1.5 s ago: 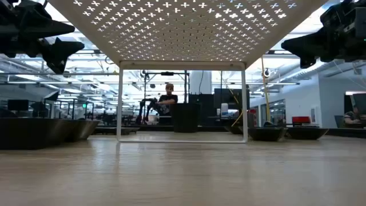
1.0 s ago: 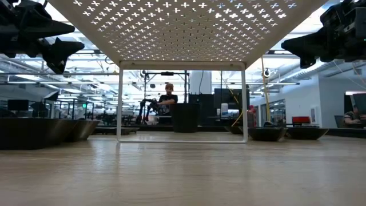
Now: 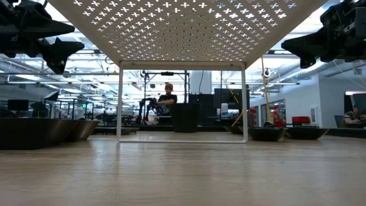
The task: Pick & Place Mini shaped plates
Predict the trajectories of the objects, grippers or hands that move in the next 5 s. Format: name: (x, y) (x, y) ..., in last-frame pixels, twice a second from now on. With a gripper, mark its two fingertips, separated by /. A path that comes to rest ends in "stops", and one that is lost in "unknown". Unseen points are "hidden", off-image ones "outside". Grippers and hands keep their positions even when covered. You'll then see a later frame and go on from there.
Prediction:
robot's right gripper: (286, 54)/(284, 55) (286, 54)/(284, 55) (286, 54)/(284, 55) (286, 54)/(284, 55) (285, 48)/(284, 50) (284, 41)/(283, 44) (282, 48)/(282, 51) (278, 59)/(277, 62) (254, 65)/(260, 69) (254, 107)/(260, 108) (250, 116)/(256, 117)

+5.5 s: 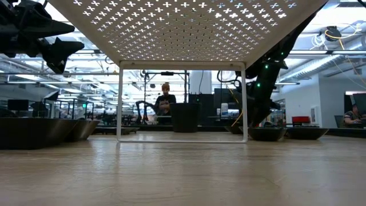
small black plate: (238, 129) (238, 129) (238, 129) (238, 129) (237, 119) (233, 104) hidden hidden hidden hidden hidden
robot's right gripper: (249, 120)/(256, 121) (250, 121)/(256, 122) (252, 121)/(254, 122) (254, 122)/(254, 122) (251, 112)/(251, 112) (242, 76)/(242, 76) (234, 39)/(234, 39) (236, 28)/(236, 28) (238, 37)/(238, 37) (235, 39)/(235, 40) (235, 31)/(234, 39)

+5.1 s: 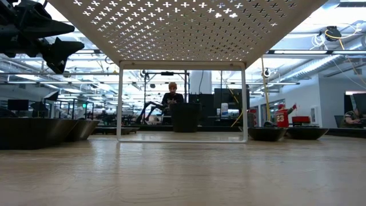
robot's right gripper: (236, 26)/(235, 35) (256, 58)/(257, 60) (283, 80)/(287, 80) (304, 109)/(311, 107) (303, 123)/(313, 122) (296, 120)/(304, 118) (274, 115)/(281, 117) (282, 114)/(288, 117) (312, 112)/(312, 112) (317, 118)/(317, 118) (304, 117)/(304, 117)

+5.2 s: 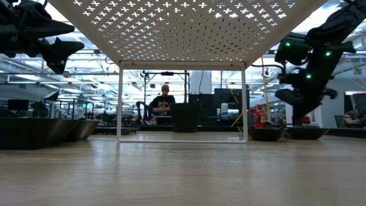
small black plate: (282, 132) (282, 132) (282, 132) (282, 132) (276, 128) (261, 101) hidden hidden hidden hidden hidden
small black plate: (253, 131) (253, 131) (253, 131) (252, 131) (246, 131) (239, 131) stops
robot's right gripper: (291, 112)/(291, 112) (295, 117)/(301, 117) (297, 122)/(306, 122) (295, 123)/(299, 123) (288, 119)/(289, 119) (269, 92)/(269, 92) (251, 22)/(251, 22) outside (228, 7)/(228, 7) (220, 24)/(220, 24) (222, 20)/(219, 22)

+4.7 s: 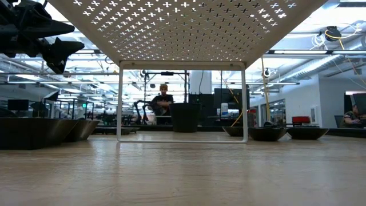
robot's right gripper: (220, 24)/(220, 24) (223, 10)/(217, 13) (261, 4)/(253, 11) (275, 59)/(274, 59) (305, 100)/(300, 100) (312, 110)/(309, 110) (314, 119)/(310, 118) (314, 119)/(311, 119) (314, 123)/(310, 122) stops

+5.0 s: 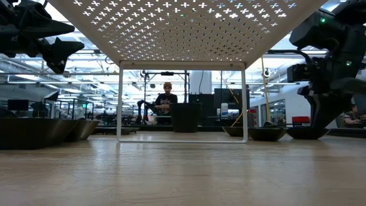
small black plate: (308, 133) (295, 123) hidden hidden hidden hidden hidden hidden hidden hidden hidden
robot's right gripper: (311, 122)/(311, 122) (300, 109)/(300, 109) (278, 83)/(278, 83) (257, 47)/(257, 47) outside outside outside outside outside outside outside/(228, 0)

